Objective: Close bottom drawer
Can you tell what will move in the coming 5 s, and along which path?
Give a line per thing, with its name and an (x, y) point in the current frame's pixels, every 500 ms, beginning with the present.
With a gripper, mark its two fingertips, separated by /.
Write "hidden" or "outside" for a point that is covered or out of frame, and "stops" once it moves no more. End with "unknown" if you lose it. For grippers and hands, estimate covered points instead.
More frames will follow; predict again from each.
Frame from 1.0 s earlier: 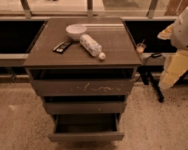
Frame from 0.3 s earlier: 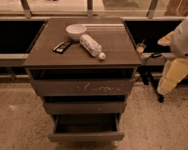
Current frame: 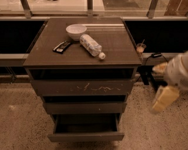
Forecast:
robot gripper with yellow fingers: (153, 69)/(152, 112) (148, 90)/(147, 130) (140, 94)/(140, 133) (127, 110)/(126, 145) (118, 125)/(120, 149) (118, 124)/(120, 149) (117, 123)/(119, 149) (116, 123)/(118, 149) (112, 124)/(115, 149) (107, 133)/(108, 149) (104, 141)/(104, 148)

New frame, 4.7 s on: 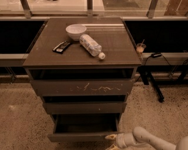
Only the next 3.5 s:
dark gray drawer: (86, 129) (86, 129) (86, 129) (86, 126) (86, 122) (86, 121) (86, 121) (86, 119)
robot gripper with yellow fingers: (105, 137)/(105, 149) (103, 143)/(103, 147) (101, 141)/(102, 148) (100, 133)/(102, 149) (100, 132)/(101, 149) (98, 134)/(98, 147) (98, 131)/(97, 139) (99, 123)/(97, 144)

